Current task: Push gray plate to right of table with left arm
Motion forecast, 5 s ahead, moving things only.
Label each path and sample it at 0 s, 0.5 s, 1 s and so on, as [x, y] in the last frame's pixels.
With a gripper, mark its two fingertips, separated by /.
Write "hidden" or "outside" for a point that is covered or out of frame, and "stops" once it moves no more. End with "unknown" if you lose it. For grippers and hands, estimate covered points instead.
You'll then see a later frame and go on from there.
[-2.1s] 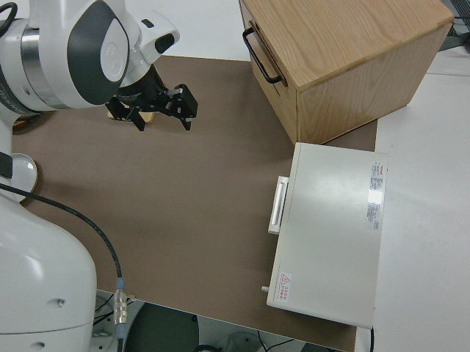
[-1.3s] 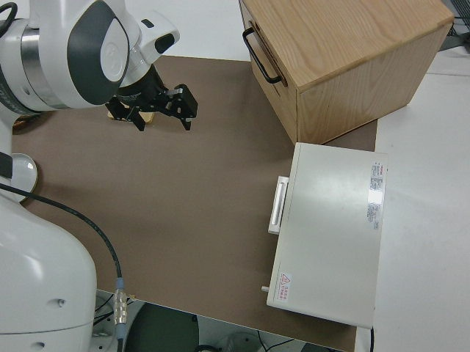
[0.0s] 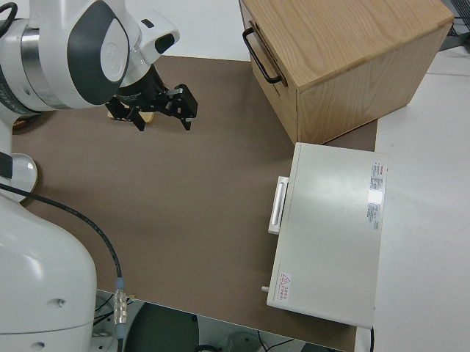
gray plate: [12, 179] [12, 179] [12, 179] [12, 179] [12, 179] [12, 179] [12, 179] [13, 180] [14, 181] [24, 182] [39, 184]

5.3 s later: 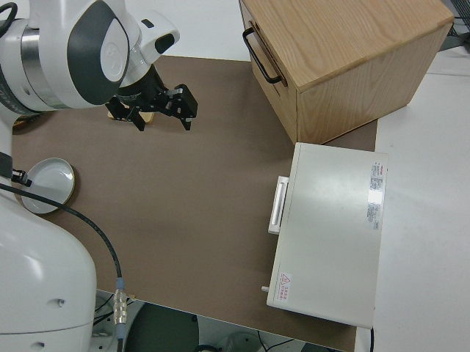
gray plate: [48, 186] [75, 191] [103, 197] [135, 203] [153, 206] [171, 209] [183, 210] [186, 210] [190, 209] stops
left gripper: [29, 186]/[31, 183] [54, 193]/[56, 190] [81, 201]/[83, 198] [111, 208]/[113, 205] [128, 210]/[130, 207] [145, 213]/[147, 210] [154, 211]/[158, 208] [152, 202]/[162, 200] [151, 193]/[165, 191] [131, 177]/[151, 175] [92, 155]/[119, 151]

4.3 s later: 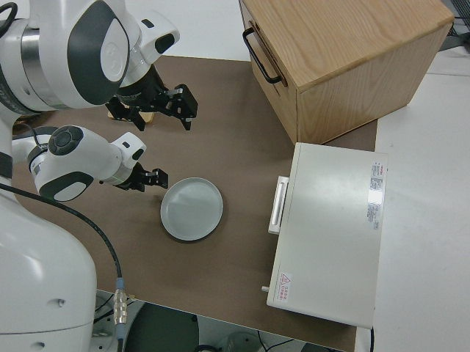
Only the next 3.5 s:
left gripper: [150, 188]/[167, 187] [110, 165]/[134, 162] [76, 146]/[106, 141] outside outside outside outside outside

